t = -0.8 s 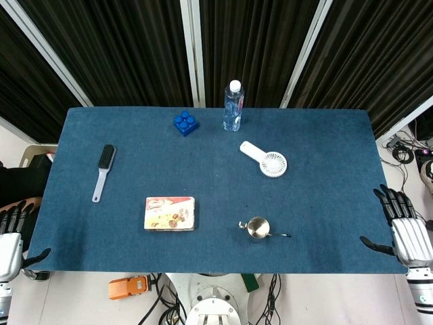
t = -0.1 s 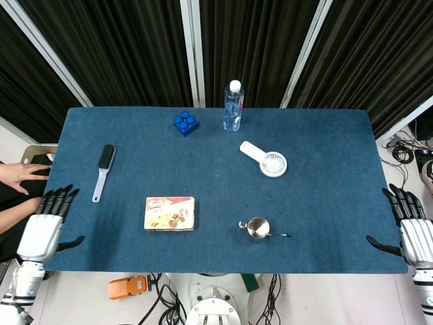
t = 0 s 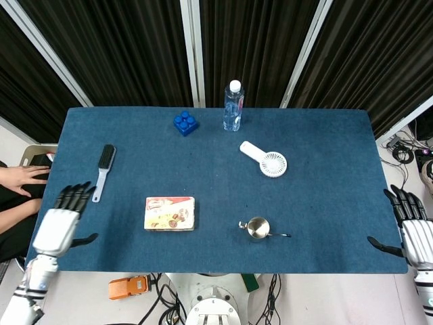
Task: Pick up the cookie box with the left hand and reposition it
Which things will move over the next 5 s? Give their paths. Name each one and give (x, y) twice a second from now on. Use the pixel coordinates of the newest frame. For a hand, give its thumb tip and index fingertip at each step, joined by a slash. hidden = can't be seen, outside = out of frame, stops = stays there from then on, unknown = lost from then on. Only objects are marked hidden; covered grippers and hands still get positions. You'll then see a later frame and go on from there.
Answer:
cookie box: (170, 213) (170, 213) (170, 213) (170, 213) (169, 210) (183, 202) (201, 192) (200, 189) (190, 189) stops
left robot hand: (97, 234)/(95, 187) (159, 236)/(176, 190) (180, 238)/(197, 195) (187, 234)/(200, 193) (185, 228)/(195, 191) (197, 218)/(202, 181) (207, 205)/(209, 168) (203, 201)/(203, 164) (192, 202)/(192, 158) (185, 207)/(189, 159) (185, 207)/(195, 161)
right robot hand: (367, 237)/(384, 190) (371, 240)/(387, 192) (373, 241)/(389, 194) stops

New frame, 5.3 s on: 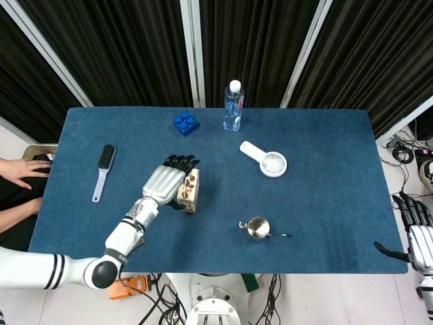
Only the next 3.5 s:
cookie box: (188, 190) (189, 191) (194, 189) (198, 181) (192, 187) stops
left robot hand: (185, 207)/(200, 161) (189, 207)/(203, 165) (194, 202)/(200, 167) (193, 194)/(196, 159) (183, 200)/(188, 167) (160, 200)/(161, 162) (128, 197)/(122, 150) (80, 222)/(66, 175)

